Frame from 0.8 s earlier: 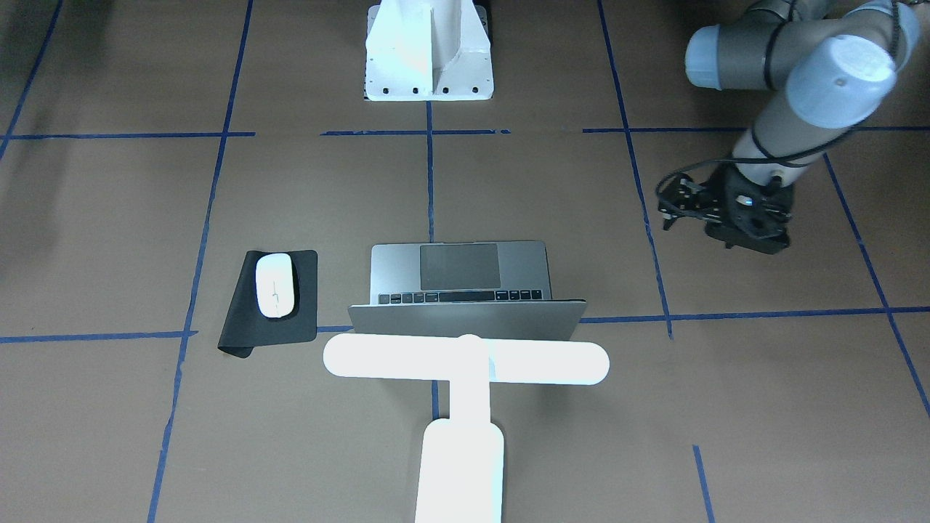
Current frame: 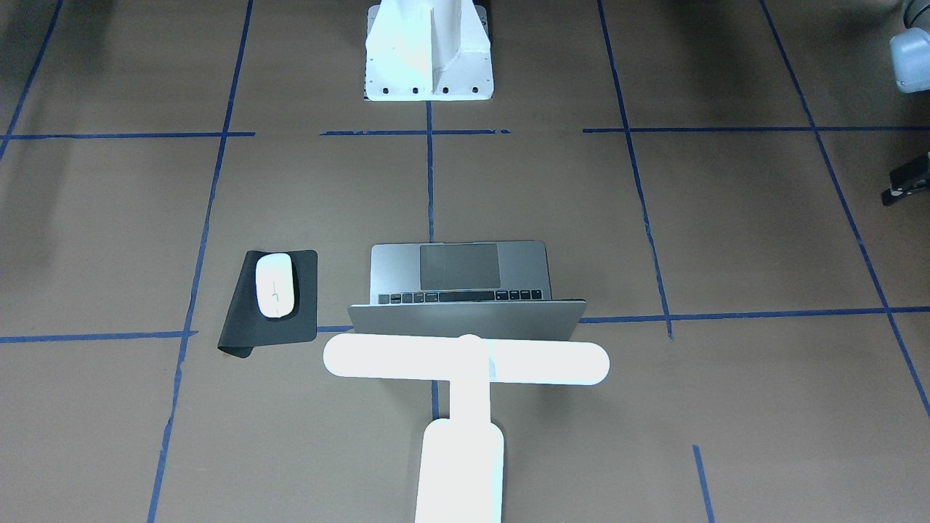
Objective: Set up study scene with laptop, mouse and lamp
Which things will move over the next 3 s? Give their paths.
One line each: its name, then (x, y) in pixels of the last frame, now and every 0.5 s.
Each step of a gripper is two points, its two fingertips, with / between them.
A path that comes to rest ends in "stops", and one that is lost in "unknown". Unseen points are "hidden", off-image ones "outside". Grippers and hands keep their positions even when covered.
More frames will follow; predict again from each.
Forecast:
robot's left gripper: outside/(888, 202) outside/(927, 181) outside outside outside outside outside

